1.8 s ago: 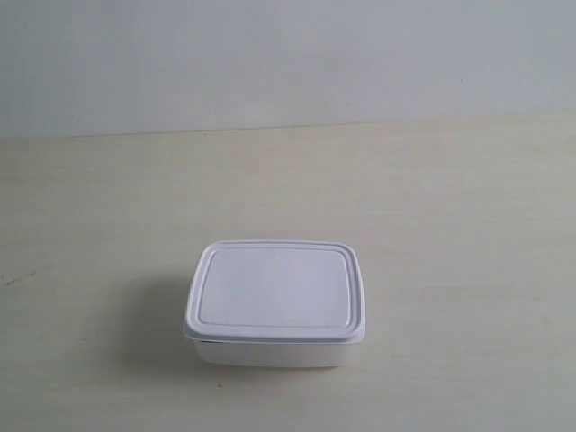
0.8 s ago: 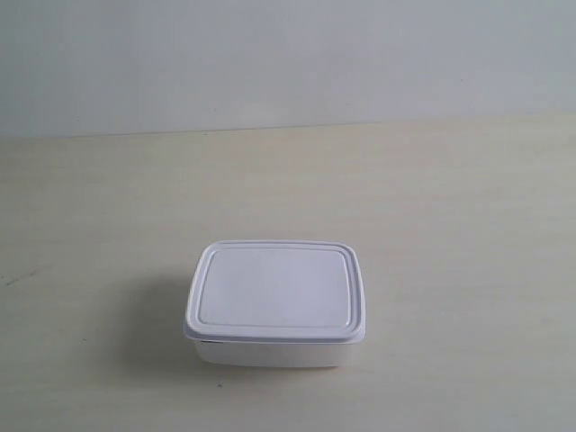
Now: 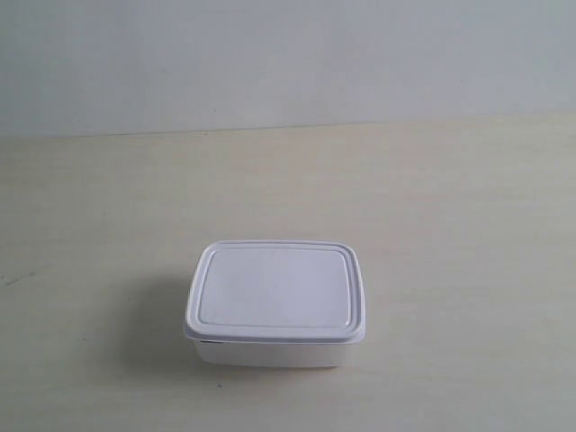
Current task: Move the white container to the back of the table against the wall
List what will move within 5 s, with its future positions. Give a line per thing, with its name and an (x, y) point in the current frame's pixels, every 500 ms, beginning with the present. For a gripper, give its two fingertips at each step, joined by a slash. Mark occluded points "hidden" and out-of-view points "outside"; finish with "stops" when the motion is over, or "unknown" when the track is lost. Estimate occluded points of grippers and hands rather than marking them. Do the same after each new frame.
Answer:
white lidded container: (275, 303) (275, 303) (275, 303) (275, 303) (275, 303) (275, 303) (275, 303) (275, 303) (273, 295) (271, 284) (270, 275)
robot's left gripper: outside outside outside outside outside (73, 246)/(74, 246) (173, 356)/(173, 356) (211, 374)/(212, 374) (222, 353)/(222, 353) (207, 332)/(207, 332) (206, 310)/(206, 310)
robot's right gripper: outside outside outside outside (474, 156)/(476, 156) (355, 306)/(357, 305) (351, 351)/(352, 350) (352, 374)/(354, 373) (345, 362)/(347, 361) (324, 352)/(326, 352) (305, 327)/(307, 327)

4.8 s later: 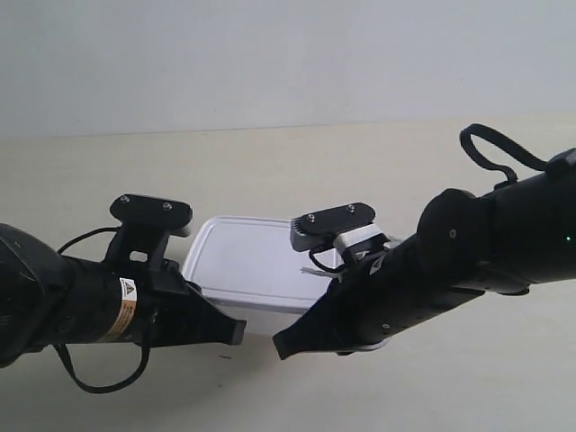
white lidded container: (269, 278) (271, 270) (273, 262) (283, 248) (291, 235) (299, 222) (302, 215) (306, 207) (309, 198) (303, 189) (297, 180)
robot's left gripper: (211, 312)/(212, 312) (199, 308)/(200, 308) (201, 297)/(202, 297) (212, 291)/(213, 291) (229, 280)/(229, 280) (236, 260)/(236, 260) (259, 263)/(259, 263) (284, 264)/(285, 264) (281, 244)/(282, 244) (259, 226)/(260, 226) (258, 202)/(259, 202)
robot's right gripper: (313, 339)/(314, 339) (303, 323)/(305, 323) (295, 312)/(296, 312) (320, 291)/(322, 291) (314, 273)/(316, 272) (325, 257)/(326, 256) (331, 246)/(332, 246) (323, 240)/(324, 240) (336, 236)/(337, 236) (335, 215)/(336, 215) (329, 206)/(330, 206)

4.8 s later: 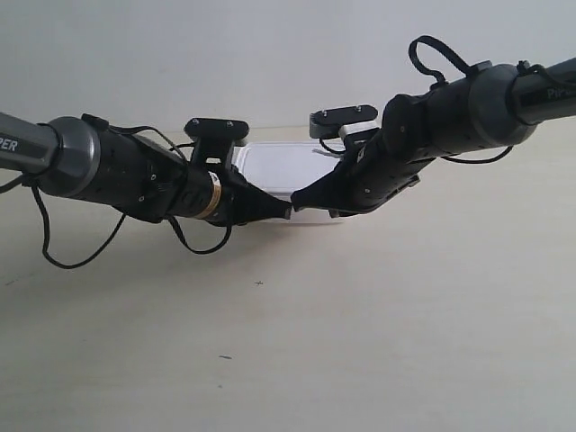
white lidded container: (296, 183) (298, 176) (300, 170) (301, 164) (301, 158) (301, 153) (301, 149) (300, 146) (300, 142) (299, 138) (297, 134)
robot's left gripper: (258, 210)/(258, 210) (263, 201)/(264, 201) (269, 195)/(270, 195) (266, 193)/(267, 193) (264, 188)/(264, 188) (220, 196)/(221, 196) (205, 260)/(205, 260) (188, 334)/(189, 334) (153, 374)/(154, 374) (83, 402)/(84, 402) (81, 407)/(82, 408)
robot's right gripper: (329, 213)/(331, 212) (333, 202)/(334, 202) (340, 199)/(341, 198) (330, 191)/(331, 191) (324, 188)/(324, 188) (314, 182)/(315, 182) (303, 177)/(304, 177) (304, 171)/(305, 171) (305, 163)/(305, 163) (305, 158)/(305, 157) (290, 159)/(290, 158)

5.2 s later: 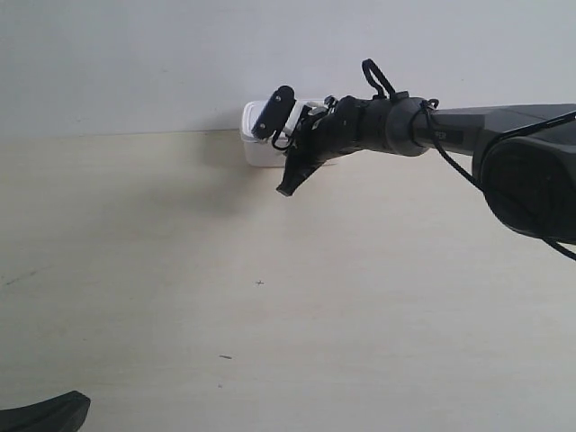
robot's left gripper: (81, 407)/(82, 408) (81, 407)/(82, 408) (79, 406)/(80, 407) (79, 406)/(80, 407) (79, 406)/(80, 407) (79, 406)/(80, 407) (79, 406)/(80, 407) (83, 402)/(84, 403) (155, 387)/(156, 387) (213, 395)/(213, 396) (97, 256)/(98, 256)
robot's right gripper: (288, 156)/(289, 155) (290, 159)/(290, 158) (289, 156)/(289, 155) (289, 157)/(289, 156) (301, 161)/(301, 160) (302, 160)/(303, 160) (304, 155)/(305, 154) (327, 178)/(327, 177) (399, 156)/(401, 156) (533, 84)/(534, 83) outside

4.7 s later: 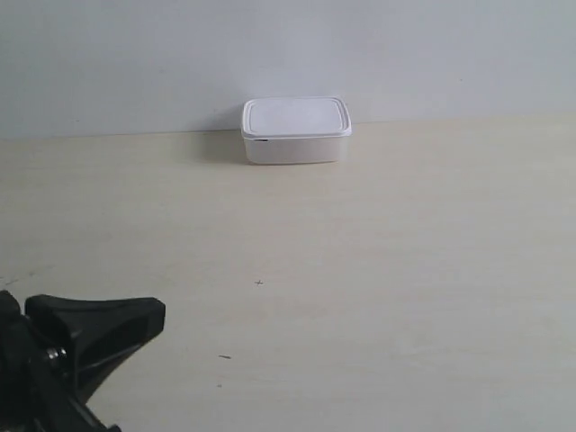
robot's left gripper: (165, 313)/(165, 314) (21, 245)/(21, 245) outside outside outside outside outside outside stops
robot's right gripper: outside outside outside outside outside (561, 325)/(562, 323) outside outside outside stops

